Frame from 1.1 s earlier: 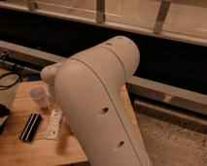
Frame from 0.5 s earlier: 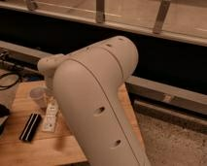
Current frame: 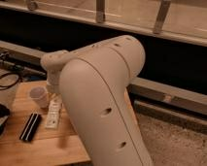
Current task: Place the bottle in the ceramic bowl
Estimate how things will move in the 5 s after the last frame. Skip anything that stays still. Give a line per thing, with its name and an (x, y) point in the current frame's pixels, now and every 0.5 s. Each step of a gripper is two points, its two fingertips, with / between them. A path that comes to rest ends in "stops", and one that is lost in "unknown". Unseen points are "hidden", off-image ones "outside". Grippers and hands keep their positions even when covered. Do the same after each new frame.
white labeled bottle: (54, 113) (47, 109) (63, 109) (75, 110) (81, 115) (82, 117) (82, 119) (80, 120) (80, 121) (83, 122) (83, 122)
robot's right gripper: (55, 102)/(57, 102) (49, 99)/(51, 99) (61, 96)/(63, 97) (82, 99)/(83, 99) (83, 102)/(85, 103) (85, 105)/(86, 106) (81, 106)/(89, 108) (79, 106)/(91, 109) (83, 108)/(89, 109) (84, 109)/(90, 111) (81, 108)/(96, 112)

